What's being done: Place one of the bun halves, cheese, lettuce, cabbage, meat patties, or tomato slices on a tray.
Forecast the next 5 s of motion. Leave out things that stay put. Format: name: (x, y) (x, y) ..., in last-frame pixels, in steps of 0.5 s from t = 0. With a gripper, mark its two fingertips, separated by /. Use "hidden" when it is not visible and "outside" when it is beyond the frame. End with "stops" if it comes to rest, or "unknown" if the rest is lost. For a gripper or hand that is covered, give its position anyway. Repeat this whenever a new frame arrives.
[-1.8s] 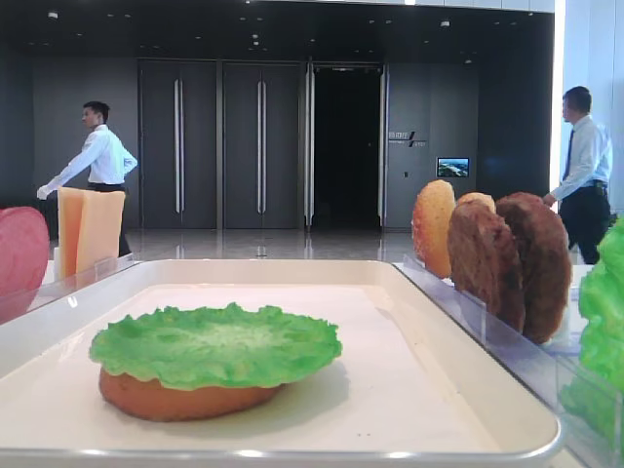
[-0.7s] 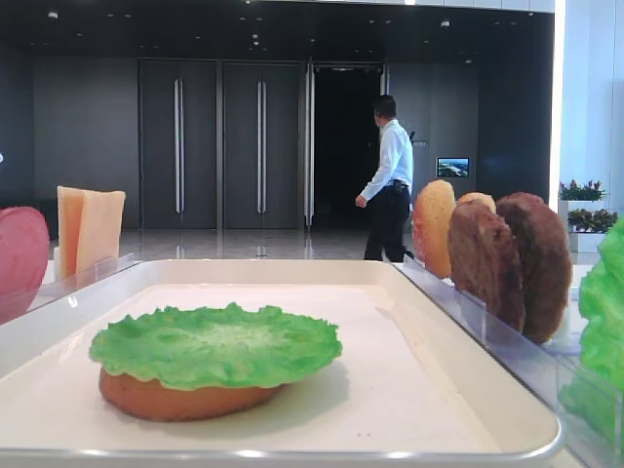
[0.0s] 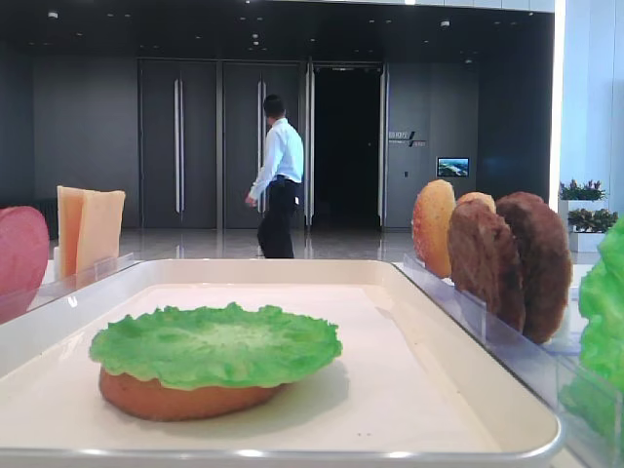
red tomato slice: (14, 263) (14, 263) (14, 263) (14, 263) (14, 263) (14, 263) (14, 263) (14, 263) (14, 263) (14, 263) (19, 244)
robot's left gripper: outside outside outside outside outside/(34, 122) outside/(43, 176) (4, 211)/(70, 207) (2, 237)/(69, 234) outside/(60, 258) outside/(7, 265) outside

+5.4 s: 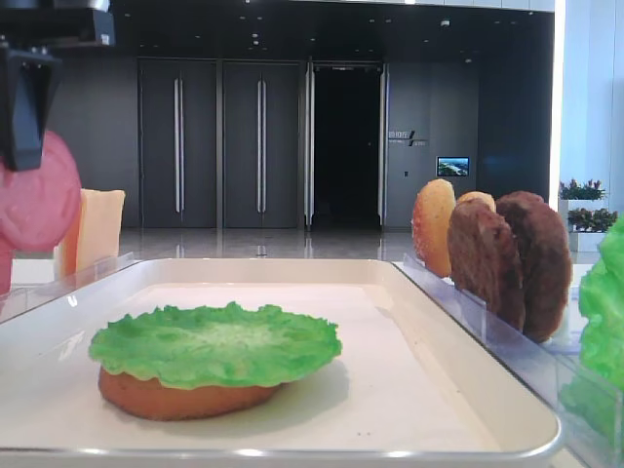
red tomato slice: (36, 190) (14, 143) (88, 90) (277, 33) (237, 42) (241, 169) (236, 237) (233, 268) (229, 285) (227, 290) (221, 298)
robot's left gripper: (9, 178)/(17, 178) outside outside outside (190, 7)/outside (215, 159)/(220, 147) (212, 232)/(218, 220) (209, 280)/(215, 268) (207, 286)/(213, 275) (204, 291)/(211, 280) (194, 309)/(221, 262)

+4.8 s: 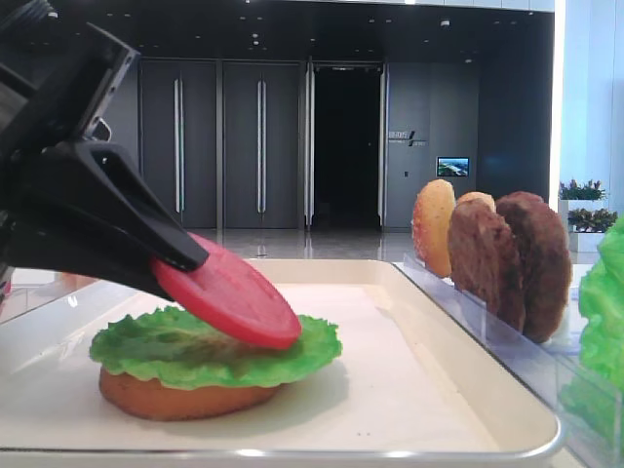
red tomato slice: (226, 291) (215, 305) (213, 312) (208, 329) (206, 336) stops
robot's left gripper: (203, 293)/(212, 278) (185, 324)/(230, 245) (159, 334)/(218, 241) (127, 268)/(191, 189) (132, 194)/(190, 130) (13, 131)/(72, 102) outside outside stops

